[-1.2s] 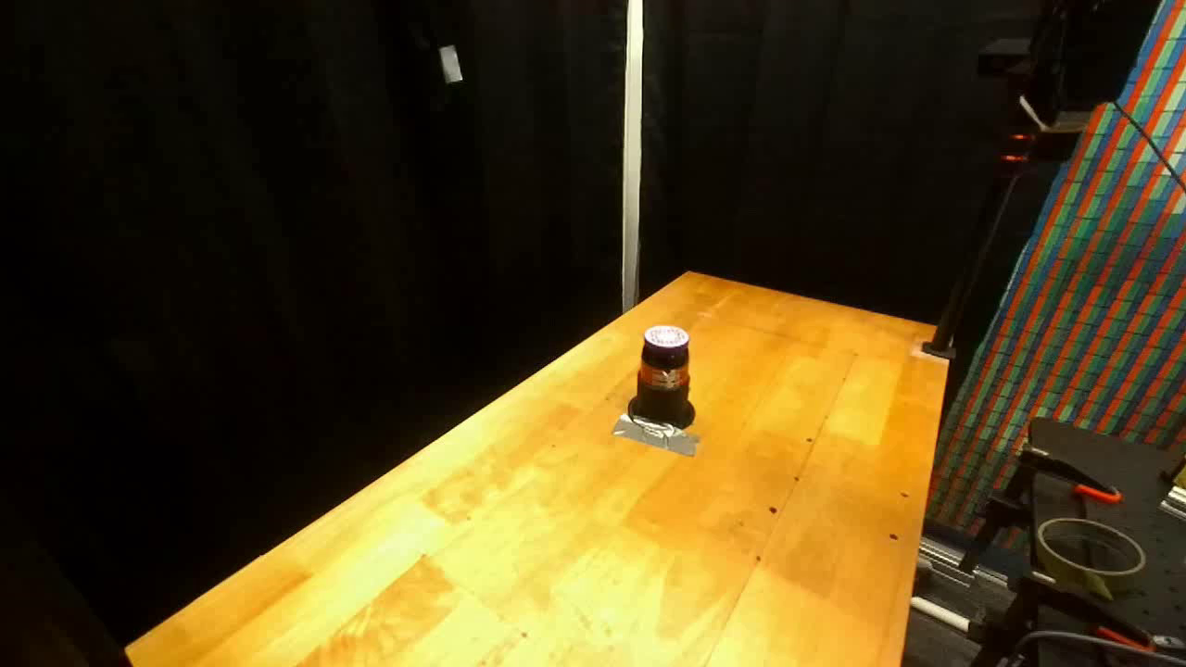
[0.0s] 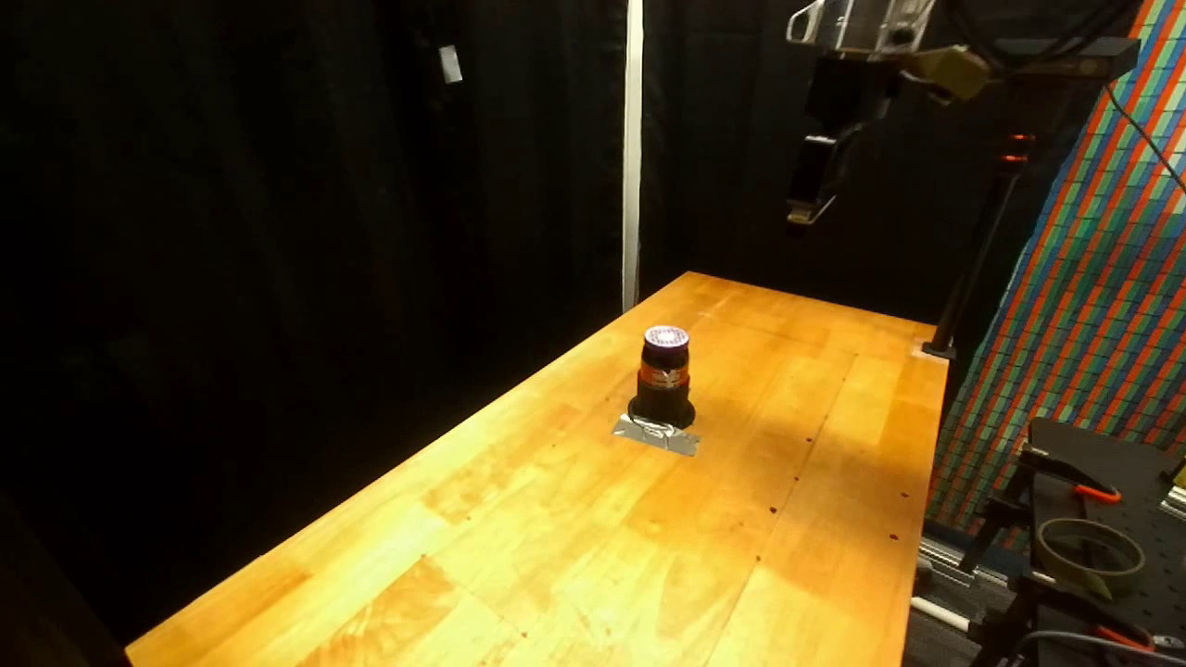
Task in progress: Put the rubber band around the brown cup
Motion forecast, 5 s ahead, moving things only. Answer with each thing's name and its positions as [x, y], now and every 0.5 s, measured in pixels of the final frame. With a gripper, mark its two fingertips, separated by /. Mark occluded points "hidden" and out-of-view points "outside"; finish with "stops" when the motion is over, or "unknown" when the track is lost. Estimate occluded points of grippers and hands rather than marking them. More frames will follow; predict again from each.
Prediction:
thin rubber band: [802, 215] [705, 276] [658, 302] [651, 318] [649, 333] [653, 344] [662, 351] stops
black robot gripper: [793, 235]/[810, 221] [696, 296]/[716, 273] [647, 321]/[671, 300] [641, 338]/[665, 317] [641, 353]/[665, 333] [648, 365]/[673, 344] [664, 374]/[689, 351] [679, 382]/[705, 358] [686, 390]/[706, 377] [708, 390]/[711, 381] [725, 369]/[722, 361]

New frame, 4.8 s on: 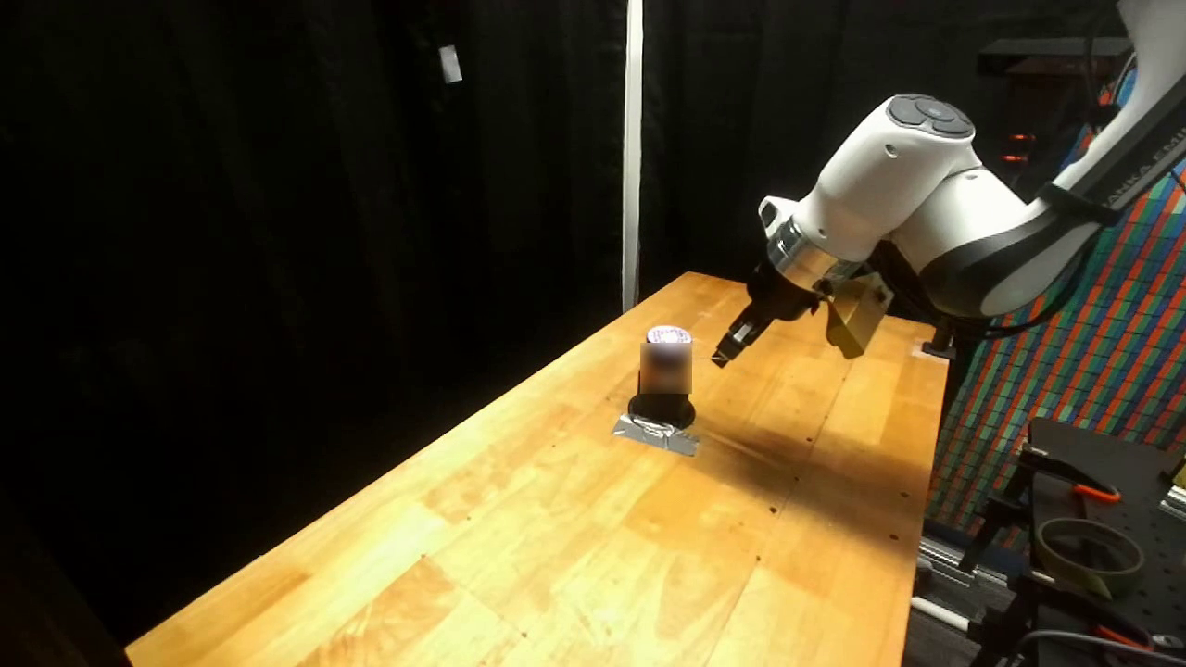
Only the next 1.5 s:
black robot gripper: [717, 367]/[715, 359] [736, 372]/[733, 364] [756, 377]/[751, 369] [771, 382]/[765, 372]

